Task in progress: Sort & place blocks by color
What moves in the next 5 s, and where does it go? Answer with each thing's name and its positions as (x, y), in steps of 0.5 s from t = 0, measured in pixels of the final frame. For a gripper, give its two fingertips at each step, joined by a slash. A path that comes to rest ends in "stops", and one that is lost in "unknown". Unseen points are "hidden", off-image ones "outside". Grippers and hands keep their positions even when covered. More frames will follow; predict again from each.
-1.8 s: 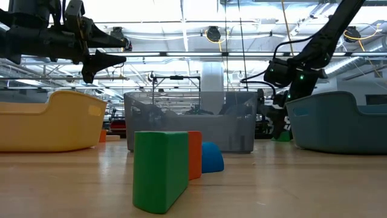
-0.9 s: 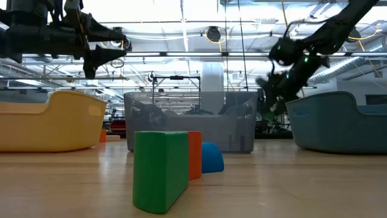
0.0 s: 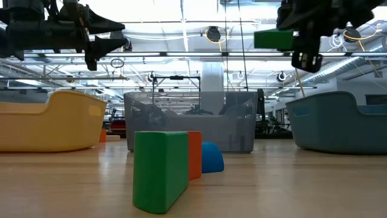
green wooden block: (276, 40) (362, 79) hidden hidden hidden hidden hidden hidden hidden hidden hidden
robot's left gripper: (127, 41)/(125, 27) (127, 54)/(126, 40) (127, 58)/(127, 44) (126, 70)/(131, 61) (121, 84)/(125, 81) (122, 109)/(122, 110) (115, 111)/(123, 109) (96, 117)/(109, 112) (111, 111)/(110, 112) (105, 121)/(97, 124) (111, 128)/(101, 133)
robot's right gripper: (281, 31)/(280, 46) (364, 72)/(363, 86) (377, 114)/(380, 125) (363, 97)/(367, 113) (290, 64)/(292, 81) (274, 68)/(275, 81) (273, 71)/(273, 81) (273, 73)/(272, 81) (273, 73)/(271, 81) (273, 73)/(270, 79) (270, 75)/(269, 80)

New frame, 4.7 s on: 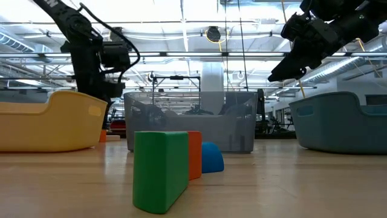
small orange block: (101, 136) (103, 136) (105, 136) (107, 136) (110, 136) (112, 136) hidden hidden hidden hidden hidden
robot's left gripper: (105, 128)/(95, 133) (108, 129)/(100, 133) (105, 130)/(105, 130) (106, 131)/(105, 131) (112, 129)/(112, 130) (114, 128)/(115, 129) (118, 127)/(118, 128) (110, 138)/(109, 140) (122, 125)/(124, 128) (104, 133)/(108, 135) (109, 133)/(114, 133)

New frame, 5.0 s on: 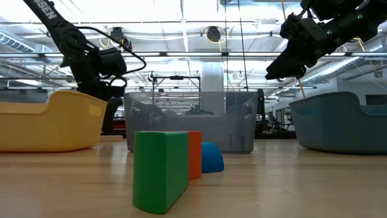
flat natural wood block: (111, 138) (111, 138) (111, 137) (111, 133) (121, 114) (162, 79) (177, 81) hidden hidden hidden hidden
robot's left gripper: (109, 133)/(113, 133) (110, 132)/(115, 133) (103, 137)/(107, 139) (107, 139)/(108, 140) (137, 116)/(138, 116) (172, 67)/(174, 65) (187, 70)/(188, 68) (191, 82)/(193, 81) (189, 87)/(194, 84) (192, 48)/(195, 41) (201, 22)/(200, 11)
robot's right gripper: (267, 71)/(266, 77) (267, 71)/(266, 77) (267, 71)/(266, 77) (267, 71)/(266, 77) (266, 70)/(266, 77) (255, 56)/(256, 63) (265, 43)/(265, 53) (265, 47)/(265, 57) (265, 48)/(265, 58) (254, 51)/(254, 59) (269, 33)/(264, 49)

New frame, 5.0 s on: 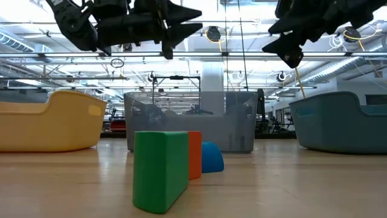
orange arch block: hidden hidden hidden hidden hidden hidden hidden hidden hidden (330, 8) (246, 1)
robot's left gripper: (201, 24)/(200, 13) (203, 7)/outside outside outside outside outside outside outside outside outside (201, 3)/outside
robot's right gripper: (269, 33)/(264, 50) (312, 48)/(298, 68) outside outside outside outside outside outside outside outside outside

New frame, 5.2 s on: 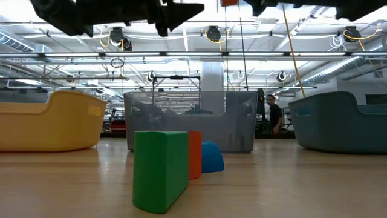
orange arch block: (229, 1) (219, 2) (219, 2) (218, 4) (218, 3) (219, 3) (211, 10) (163, 30) (115, 51) (77, 67) hidden
robot's left gripper: (203, 6)/outside (205, 6)/outside (205, 12)/outside (214, 10)/outside (216, 6)/outside (218, 3)/outside (218, 12)/(220, 4) (211, 35)/(213, 28) (147, 45)/(149, 36) (51, 77)/(56, 71) (28, 108)/(39, 101)
robot's right gripper: outside outside outside outside outside outside outside/(215, 10) (251, 11)/(249, 23) (250, 22)/(250, 31) (245, 35)/(247, 41) (245, 39)/(247, 45)

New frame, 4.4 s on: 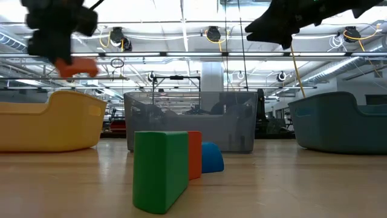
robot's left gripper: (66, 73)/(70, 66) (27, 106)/(36, 101) (37, 104)/(53, 89) (37, 38)/(48, 10) outside outside outside outside outside outside outside
robot's right gripper: (246, 31)/(248, 38) (245, 39)/(248, 45) (246, 36)/(247, 44) (250, 48)/(251, 54) stops

